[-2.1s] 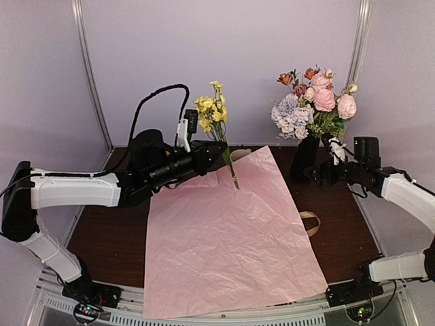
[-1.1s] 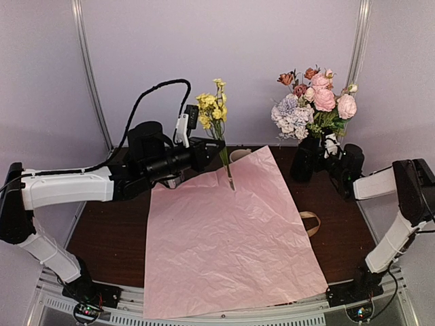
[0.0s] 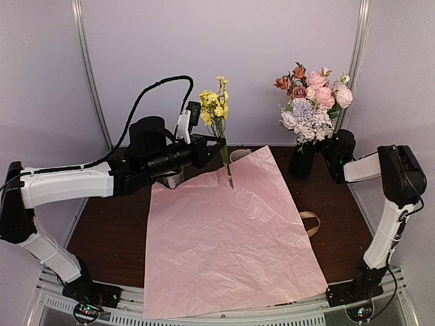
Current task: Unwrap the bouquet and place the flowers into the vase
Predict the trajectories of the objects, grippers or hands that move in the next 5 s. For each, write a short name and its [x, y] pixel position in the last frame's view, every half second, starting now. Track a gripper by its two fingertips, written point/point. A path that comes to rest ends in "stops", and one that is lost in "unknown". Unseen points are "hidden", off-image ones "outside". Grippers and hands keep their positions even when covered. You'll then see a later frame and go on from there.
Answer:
yellow flower bunch: [217, 123] [215, 127] [212, 127] [209, 126] [209, 126] [210, 126] [210, 129] stops
lavender and white flower bunch: [308, 126] [307, 133] [299, 135] [294, 138] [293, 140] [294, 140] [294, 140] [294, 141] [292, 155] [284, 164] [280, 166]
pink peony bunch: [326, 105] [326, 111] [326, 111] [326, 111] [326, 111] [326, 112] [326, 111] [326, 108] [333, 112] stops
rust-orange rose bunch: [296, 99] [294, 102] [297, 100] [300, 99] [300, 99] [301, 100] [300, 100] [298, 100] [307, 103] [312, 106] [311, 105]
robot's left gripper: [223, 141]/[224, 141] [222, 148]/[222, 148] [218, 146]/[218, 146] [215, 144]/[216, 144] [215, 144]/[215, 144] [216, 145]/[217, 145] [216, 148]/[217, 148] stops
robot's right gripper: [303, 130]/[316, 127] [306, 136]/[317, 133] [303, 136]/[318, 132] [302, 137]/[321, 131] [303, 141]/[322, 133] [304, 149]/[325, 142] [302, 143]/[323, 137] [303, 139]/[320, 135] [307, 146]/[324, 142] stops

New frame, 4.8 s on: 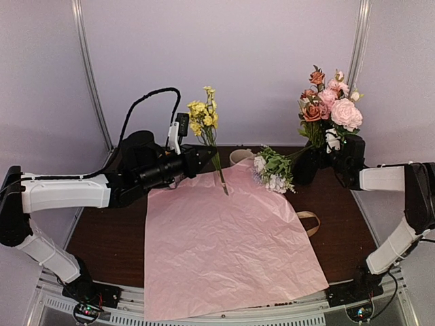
yellow flower bunch: [208, 131] [209, 132] [209, 134] [208, 136] [208, 137] [207, 137] [207, 140] [206, 143] [207, 143] stops
lavender and white flower bunch: [280, 167] [279, 163] [281, 167] [285, 174] [288, 177] [289, 178] [290, 180] [291, 182] [288, 165] [283, 137] [282, 114]
pink peony bunch: [337, 114] [330, 107] stops
rust-orange rose bunch: [313, 107] [306, 102] [304, 102] [303, 103] [303, 103] [303, 104] [303, 104] [304, 104] [306, 104] stops
robot's left gripper: [215, 150]/[215, 150] [216, 151]/[216, 151] [216, 152]/[216, 152] [215, 155]/[215, 155] [214, 155]/[215, 155] [214, 155]/[214, 155] [214, 154]/[214, 155] [212, 162]/[213, 162] [213, 161]/[214, 162] stops
robot's right gripper: [307, 149]/[324, 145] [303, 143]/[320, 139] [302, 145]/[322, 137] [309, 156]/[329, 145] [315, 187]/[330, 171] [321, 189]/[320, 173] [310, 177]/[302, 159] [301, 174]/[297, 169] [298, 154]/[297, 153] [290, 138]/[290, 137] [298, 117]/[299, 117]

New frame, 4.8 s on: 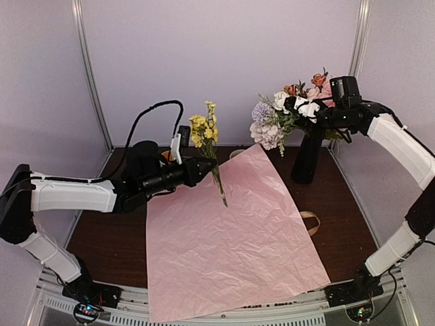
yellow flower bunch: [209, 144] [212, 141] [215, 140] [216, 141] [217, 142] [216, 145] [216, 147] [216, 149] [228, 142] [246, 132] [254, 131]
lavender and white flower bunch: [280, 119] [285, 104] [288, 101] [290, 112] [291, 120] [294, 123] stops
robot's left gripper: [215, 162]/[215, 162] [219, 157]/[219, 157] [222, 157]/[222, 157] [222, 158]/[223, 158] [223, 159]/[223, 159] [222, 164]/[222, 164] [222, 164]/[222, 164] [221, 166]/[221, 166] [230, 163]/[230, 163] [251, 149]/[251, 149] [258, 150]/[258, 150]
robot's right gripper: [295, 122]/[296, 121] [298, 110]/[298, 109] [300, 107]/[300, 106] [301, 109]/[301, 108] [303, 127]/[303, 126] [308, 127]/[308, 126] [309, 131]/[312, 129] [312, 141]/[323, 131] [320, 176]/[328, 163] [276, 138]/[279, 126] [255, 134]/[257, 127]

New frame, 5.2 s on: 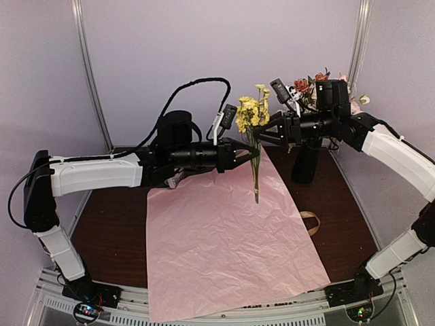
yellow flower bunch: [254, 132] [253, 133] [271, 130] [302, 124] [323, 113] [328, 108] [331, 105] [327, 112] [323, 120] [320, 127] [323, 130]
pink peony bunch: [332, 111] [332, 111] [332, 111] [332, 111] [333, 111] [333, 110] [334, 109] [334, 109] [335, 110] [336, 110] [342, 115]
robot's left gripper: [257, 152]/[257, 153] [256, 155]/[256, 155] [244, 155]/[251, 159] [245, 162]/[251, 165] [247, 164]/[253, 167] [249, 161]/[255, 164] [250, 163]/[256, 165] [251, 163]/[257, 165] [253, 163]/[258, 165] [251, 168]/[257, 170] [249, 171]/[254, 174]
robot's right gripper: [253, 135]/[254, 129] [246, 140]/[246, 139] [280, 118]/[280, 118] [316, 131]/[317, 130] [321, 113]/[321, 112] [328, 91]/[329, 90] [325, 105]/[325, 104] [323, 113]/[324, 112] [321, 115]/[321, 114] [315, 130]/[317, 128] [320, 131]/[330, 121]

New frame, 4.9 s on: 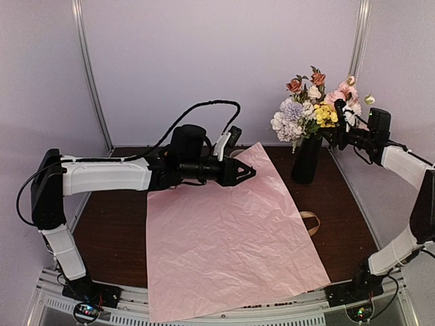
yellow flower bunch: [321, 127] [327, 138] [332, 131] [335, 122] [350, 134] [363, 154] [361, 180] [359, 200] stops
lavender and white flower bunch: [294, 126] [303, 132] [310, 121] [318, 108] [339, 117] [355, 140] [350, 177] [347, 205] stops
pink peony bunch: [338, 111] [351, 125] [354, 119] [354, 113] [365, 133] [372, 162] [359, 189] [350, 209] [348, 204] [347, 199] [347, 203]
rust-orange rose bunch: [308, 99] [322, 108] [331, 103] [339, 96] [359, 112] [373, 141] [365, 184] [359, 218] stops
black vase: [307, 160] [310, 162] [313, 159] [315, 154] [320, 155] [324, 159] [324, 165] [324, 170] stops
robot's left gripper: [250, 171]/[255, 173] [240, 161]/[246, 164] [217, 158]/[224, 162] [215, 167]/[222, 170] [216, 167]/[222, 171] [213, 171]/[222, 176] [209, 176]/[217, 182] [209, 180]/[217, 187] [206, 192]/[213, 198] [209, 190]/[216, 195] [288, 169]/[296, 176]
robot's right gripper: [318, 130]/[326, 122] [324, 151]/[339, 136] [329, 142]/[346, 130] [324, 133]/[340, 122] [322, 131]/[338, 120] [318, 149]/[336, 140] [322, 151]/[340, 142] [321, 180]/[336, 177] [319, 162]/[329, 161] [326, 139]/[334, 143] [323, 155]/[331, 158]

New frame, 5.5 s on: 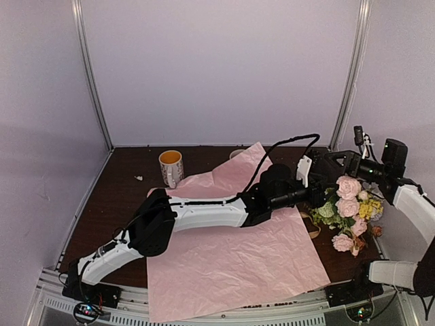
yellow flower bunch: [358, 200] [358, 200] [358, 200] [357, 208] [355, 221] [355, 226] stops
lavender and white flower bunch: [347, 205] [347, 206] [348, 206] [346, 212] [344, 220] [342, 224] [341, 224] [341, 224] stops
pink peony bunch: [347, 206] [347, 208] [347, 210] [346, 214] [344, 221] [340, 225] [335, 229] [336, 234] [341, 238] stops
rust-orange rose bunch: [358, 221] [358, 221] [358, 221] [356, 228] [354, 238] [352, 242] [349, 244] [346, 245] stops
black vase: [324, 170] [324, 170] [324, 171] [323, 176] [322, 182] [322, 185] [323, 185] [324, 184] [324, 184] [322, 184] [318, 183]
robot's left gripper: [327, 179]/[337, 186] [329, 183]/[339, 190] [338, 198]/[338, 198] [334, 194]/[334, 194] [333, 196]/[333, 196] [325, 198]/[325, 198] [324, 198]/[324, 198] [304, 204]/[312, 211] [265, 206]/[275, 218] [241, 203]/[253, 216] [234, 205]/[245, 218]
robot's right gripper: [325, 156]/[332, 158] [325, 156]/[331, 158] [323, 163]/[329, 163] [328, 154]/[333, 153] [328, 148]/[336, 148] [322, 144]/[325, 151] [323, 139]/[323, 141] [330, 152]/[347, 146] [333, 183]/[350, 178] [318, 194]/[335, 194] [314, 194]/[329, 194]

